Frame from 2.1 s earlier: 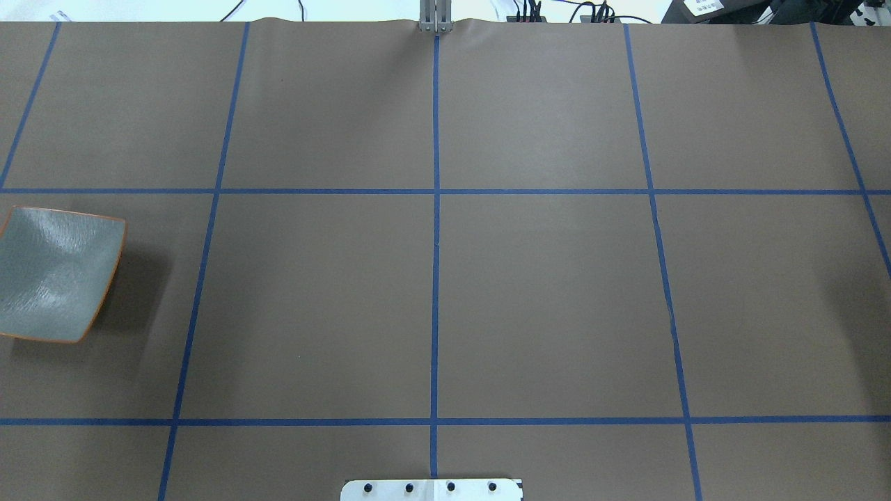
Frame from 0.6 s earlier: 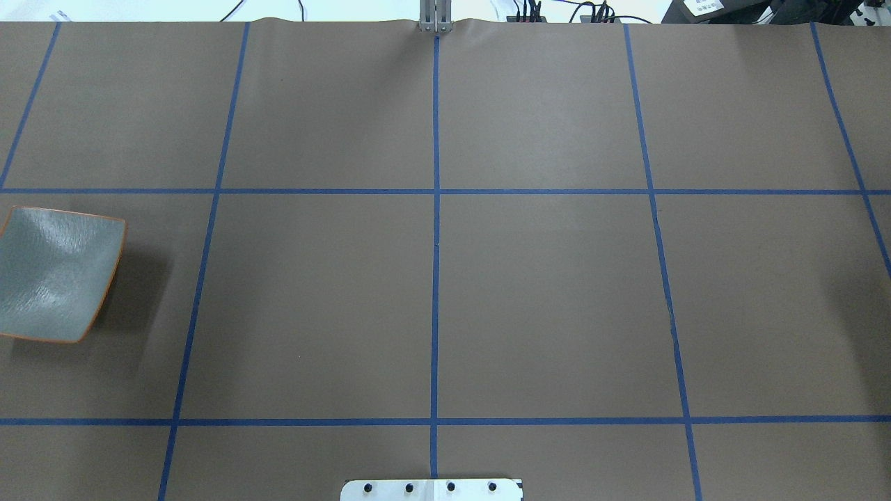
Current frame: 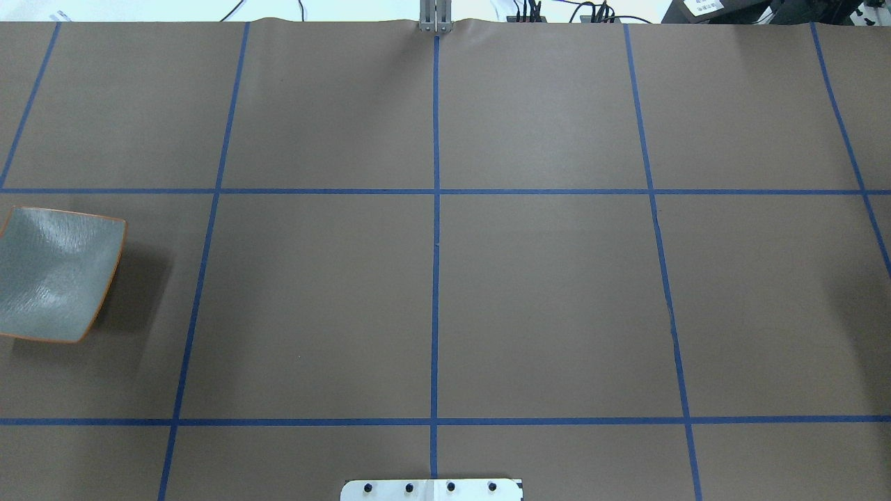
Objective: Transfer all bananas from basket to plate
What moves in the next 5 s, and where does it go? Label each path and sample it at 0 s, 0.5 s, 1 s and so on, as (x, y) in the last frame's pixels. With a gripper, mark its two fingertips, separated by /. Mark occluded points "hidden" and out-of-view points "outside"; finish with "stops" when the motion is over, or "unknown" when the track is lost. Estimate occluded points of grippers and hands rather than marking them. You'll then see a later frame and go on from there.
greenish-yellow banana: hidden hidden hidden hidden hidden (766, 154) (618, 154) (540, 165) (477, 184) (449, 183) (440, 182)
robot's left gripper: outside outside outside outside outside (100, 100)/(153, 90) (212, 103)/(262, 90) (284, 102)/(331, 86) (321, 99)/(368, 84) (352, 108)/(398, 87) (377, 131)/(422, 105)
robot's right gripper: outside outside outside outside outside (730, 161)/(752, 162) (576, 175)/(597, 180) (504, 189)/(524, 199) (462, 206)/(481, 218) (438, 199)/(455, 214) (426, 197)/(442, 214)

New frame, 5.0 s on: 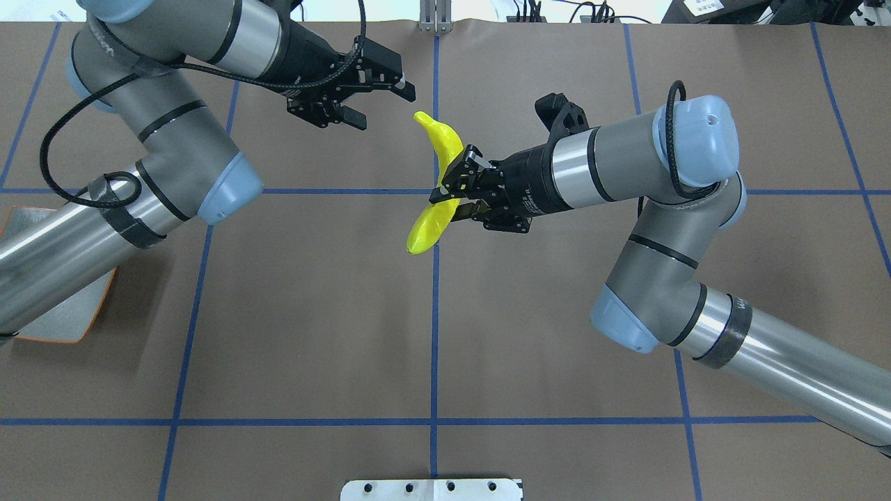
greenish-yellow banana: (441, 182) (431, 184) (427, 184) (424, 184) (422, 184) (422, 185) (385, 199) (245, 202) (115, 214) (45, 236) (25, 249)
robot's left gripper: (375, 128)/(419, 102) (398, 152)/(442, 127) (410, 167)/(455, 143) (427, 172)/(463, 154) (437, 171)/(455, 162) (436, 172)/(454, 162) (397, 185)/(414, 176) (276, 183)/(292, 175) (132, 199)/(148, 197) (46, 223)/(66, 224) (35, 232)/(56, 233)
robot's right gripper: (428, 198)/(444, 214) (420, 193)/(435, 210) (417, 192)/(432, 209) (413, 194)/(428, 212) (415, 193)/(430, 212) (415, 175)/(447, 219) (456, 182)/(485, 227) (507, 178)/(533, 219) (525, 181)/(551, 217) stops

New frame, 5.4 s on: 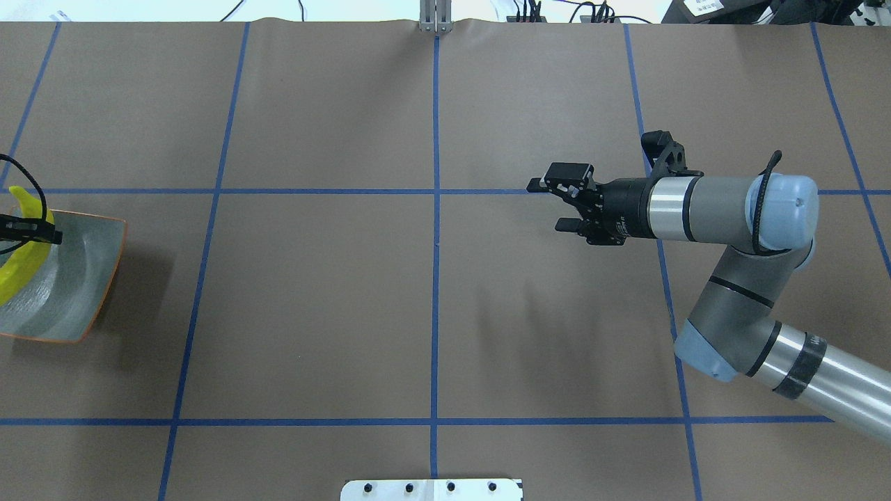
greenish-yellow banana: (25, 255) (35, 265) (41, 272) stops
robot's left gripper: (41, 237)/(61, 238) (51, 246)/(71, 247) (40, 245)/(78, 248) (42, 242)/(85, 245) (19, 223)/(61, 225) (20, 216)/(62, 218) (34, 206)/(76, 206) stops
robot's right gripper: (529, 187)/(555, 223) (529, 189)/(555, 225) (528, 189)/(554, 224) (529, 188)/(555, 224) (572, 199)/(598, 232) (678, 196)/(707, 222) (823, 183)/(860, 203) outside outside outside outside

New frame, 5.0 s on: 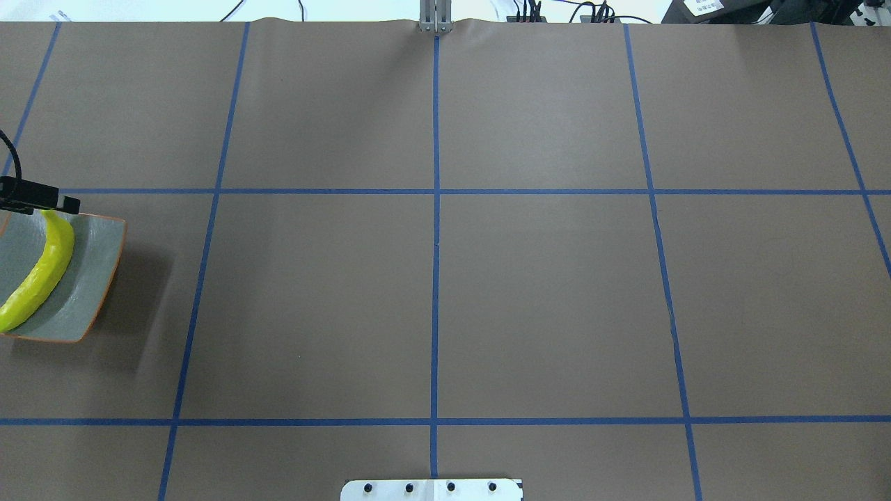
yellow banana with dark tip: hidden hidden hidden hidden hidden hidden hidden hidden (876, 68) (741, 61) (552, 78)
robot's left gripper: (38, 207)/(79, 207) (37, 207)/(79, 208) (37, 207)/(79, 208) (37, 208)/(78, 208) (37, 208)/(78, 208) (37, 209)/(78, 209) (46, 202)/(87, 201) (114, 155)/(153, 144) (214, 132)/(254, 113) (266, 125)/(307, 103) (318, 114)/(359, 83)
robot's right gripper: outside outside outside outside outside outside outside outside (816, 82)/(830, 90) (672, 81)/(685, 93) (538, 96)/(549, 113)

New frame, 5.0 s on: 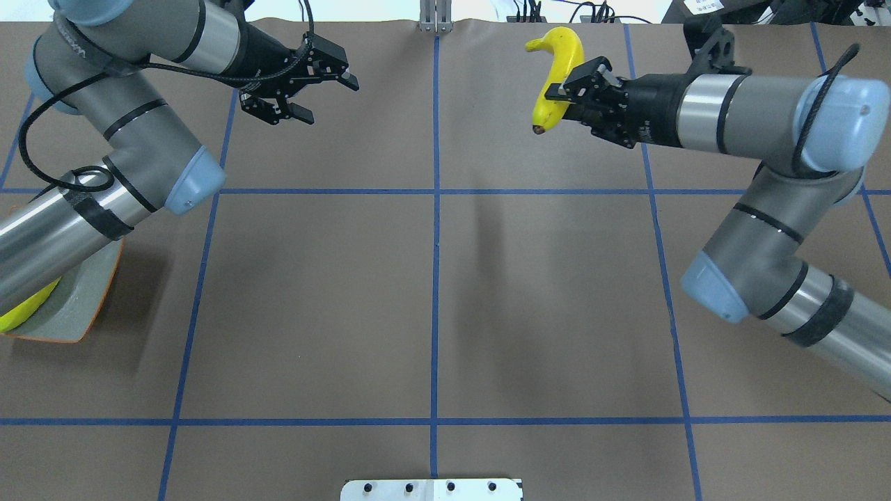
yellow banana with dark tip: (560, 75) (492, 99) (455, 114) (438, 115) (436, 112) (437, 111) (434, 117) (433, 119) (431, 123) (428, 126) (420, 135)
robot's left gripper: (313, 116)/(354, 86) (343, 103)/(383, 64) (364, 99)/(398, 49) (400, 113)/(426, 51) (422, 114)/(440, 45) (430, 121)/(446, 53) (433, 121)/(449, 53) (438, 125)/(453, 61) (447, 130)/(461, 73) (450, 123)/(458, 94) (435, 135)/(443, 107)
robot's right gripper: (549, 93)/(560, 109) (472, 117)/(478, 138) (438, 129)/(441, 152) (426, 131)/(426, 155) (423, 131)/(422, 155) (426, 126)/(423, 151) (423, 133)/(420, 158) (422, 135)/(418, 160) (421, 138)/(418, 162) (436, 136)/(426, 184) (470, 141)/(452, 197)

